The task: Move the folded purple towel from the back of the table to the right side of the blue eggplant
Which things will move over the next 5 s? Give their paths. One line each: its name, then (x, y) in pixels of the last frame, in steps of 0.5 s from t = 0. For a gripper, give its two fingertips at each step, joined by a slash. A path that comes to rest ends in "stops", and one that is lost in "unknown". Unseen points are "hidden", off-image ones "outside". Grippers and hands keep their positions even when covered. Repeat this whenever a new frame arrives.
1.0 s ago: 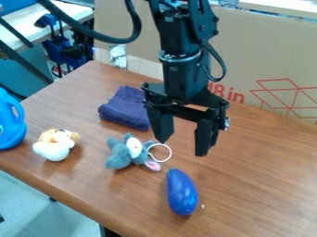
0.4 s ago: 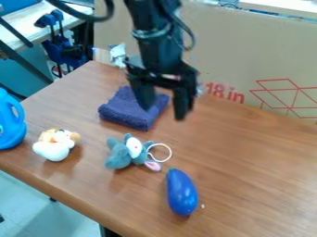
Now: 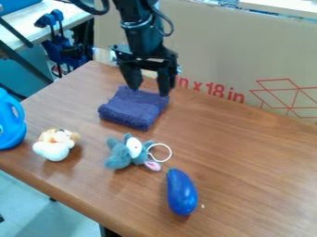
folded purple towel: (134, 107) (134, 107) (134, 107) (134, 108) (138, 109) (192, 127) (255, 156) (278, 188) (266, 206) (249, 204) (249, 204)
black robot gripper: (135, 90)/(164, 96) (130, 93)/(158, 99) (125, 97)/(151, 102) (124, 104)/(148, 110) (127, 107)/(151, 113) (179, 120)/(205, 128) (240, 146)/(272, 158) (261, 176)/(298, 190) (241, 184)/(282, 195) (208, 159)/(250, 167) (198, 154)/(239, 161)

